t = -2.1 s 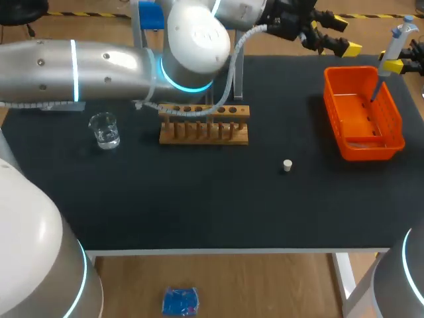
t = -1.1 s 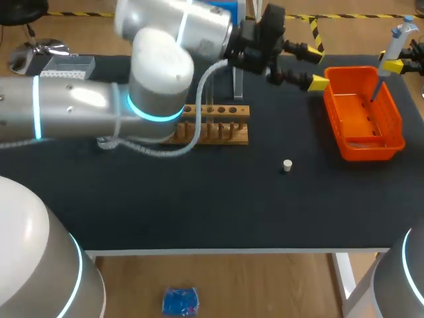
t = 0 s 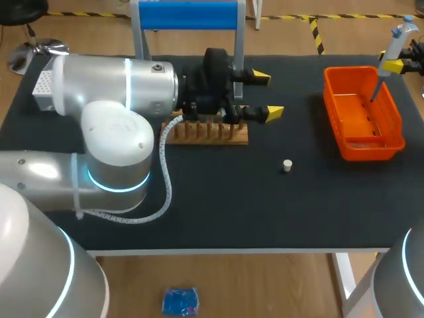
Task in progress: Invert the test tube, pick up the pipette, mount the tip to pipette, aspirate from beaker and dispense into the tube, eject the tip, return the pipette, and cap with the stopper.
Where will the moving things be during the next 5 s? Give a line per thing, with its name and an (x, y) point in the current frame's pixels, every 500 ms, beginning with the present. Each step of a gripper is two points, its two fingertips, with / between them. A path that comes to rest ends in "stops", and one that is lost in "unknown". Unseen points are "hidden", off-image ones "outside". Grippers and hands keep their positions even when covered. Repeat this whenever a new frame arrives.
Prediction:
white and blue pipette: (392, 55) (392, 55) (392, 55) (392, 55) (392, 55) (391, 53) (379, 57) (339, 81) (306, 96) (285, 100) (267, 102)
robot's left gripper: (271, 81)/(283, 108) (264, 75)/(277, 103) (259, 75)/(273, 103) (258, 76)/(271, 104) stops
robot's right gripper: (381, 63)/(378, 57) (381, 63)/(378, 57) (381, 63)/(378, 57) (381, 63)/(378, 57) (381, 63)/(378, 57) (388, 59)/(384, 53) (367, 69)/(363, 61) (326, 94)/(322, 86) (293, 110)/(288, 103) (272, 115)/(267, 108) (256, 116)/(252, 109)

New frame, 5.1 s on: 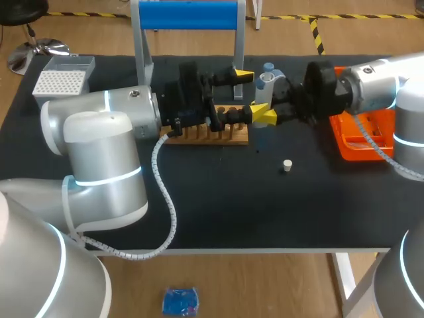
white and blue pipette: (264, 103) (261, 102) (258, 102) (256, 101) (256, 101) (256, 101) (256, 101) (256, 101) (256, 101) (250, 99) (219, 88)
robot's left gripper: (255, 77)/(267, 104) (255, 77)/(267, 104) (256, 80)/(266, 101) (259, 87)/(263, 94) (259, 86)/(263, 94) (259, 86)/(263, 94) (259, 86)/(263, 94) (259, 86)/(263, 94) (259, 86)/(263, 94) (259, 86)/(263, 94) (222, 73)/(227, 79)
robot's right gripper: (253, 117)/(249, 109) (248, 115)/(245, 107) (246, 115)/(243, 107) (245, 115)/(242, 107) (258, 120)/(246, 94) (291, 94)/(286, 69) (267, 63)/(269, 41) (241, 47)/(247, 27) (239, 44)/(245, 24) stops

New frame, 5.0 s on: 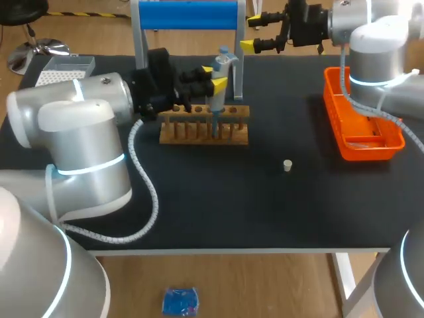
white and blue pipette: (219, 88) (165, 67) (141, 50) (141, 39) (149, 33) (155, 28) (157, 23) (158, 19) (159, 17) hidden hidden
robot's left gripper: (222, 73)/(227, 79) (165, 51)/(170, 56) (135, 37)/(142, 40) (141, 25)/(148, 27) (149, 16)/(157, 18) (151, 14)/(160, 14) (151, 10)/(159, 11) (150, 9)/(158, 10) (152, 11)/(161, 11) stops

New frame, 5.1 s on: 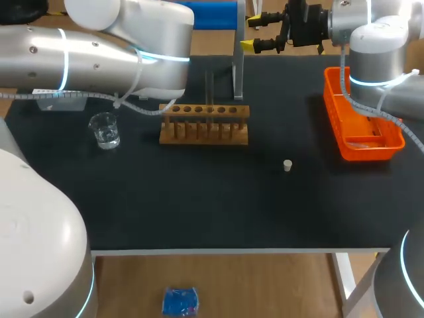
robot's left gripper: (151, 14)/(159, 14) (154, 19)/(163, 19) (146, 20)/(174, 20) (153, 14)/(184, 17) (167, 16)/(196, 28) (172, 37)/(191, 58) (172, 60)/(186, 79) (178, 66)/(193, 84) stops
robot's right gripper: (239, 44)/(245, 24) (239, 44)/(245, 24) (239, 44)/(245, 24) (239, 44)/(245, 24) (239, 44)/(245, 24) (239, 44)/(245, 24) (239, 44)/(245, 24) (239, 44)/(245, 24) (239, 44)/(245, 24) (257, 57)/(262, 35) (303, 97)/(308, 73)

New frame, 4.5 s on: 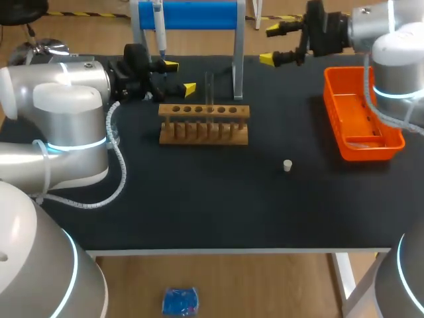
robot's right gripper: (257, 57)/(262, 35) (303, 97)/(308, 73) (328, 152)/(331, 125) (307, 180)/(313, 153) (290, 180)/(297, 154) (281, 175)/(289, 152) (279, 172)/(285, 153) (279, 170)/(284, 155) (279, 169)/(284, 157) (279, 168)/(283, 158) (281, 166)/(282, 162)

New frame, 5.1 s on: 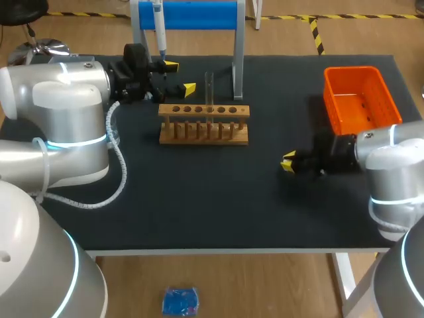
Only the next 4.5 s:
small white stopper: (288, 164) (282, 139) (276, 107) (254, 83) (233, 72) (215, 67) (209, 66) stops
robot's right gripper: (280, 165)/(282, 161) (275, 145)/(276, 140) (268, 108)/(269, 103) (246, 84)/(246, 79) (225, 74)/(225, 69) (206, 68)/(207, 64) (200, 68)/(200, 64) stops

